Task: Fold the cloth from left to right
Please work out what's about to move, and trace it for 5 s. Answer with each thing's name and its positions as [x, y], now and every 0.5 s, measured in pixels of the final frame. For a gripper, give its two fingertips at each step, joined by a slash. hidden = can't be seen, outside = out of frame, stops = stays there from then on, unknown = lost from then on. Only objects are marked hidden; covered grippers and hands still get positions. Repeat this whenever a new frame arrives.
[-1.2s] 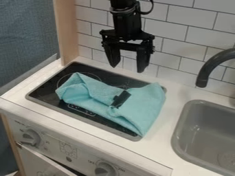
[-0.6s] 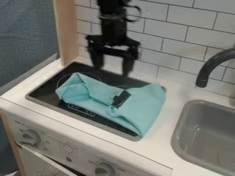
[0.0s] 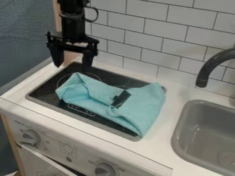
light blue cloth: [117, 103] [117, 103] [117, 103] [117, 102] [114, 101] [107, 98] [102, 93] [109, 93] [120, 95] [121, 98] [122, 100]
black robot gripper: [58, 67]/[85, 72] [57, 75]/[82, 80] [56, 81]/[79, 86] [56, 83]/[77, 87] [60, 85]/[69, 86] [58, 80]/[63, 81] [57, 68]/[62, 68] [82, 61]/[87, 62] [119, 66]/[124, 67] [128, 87]/[134, 89] [126, 99]/[136, 102]

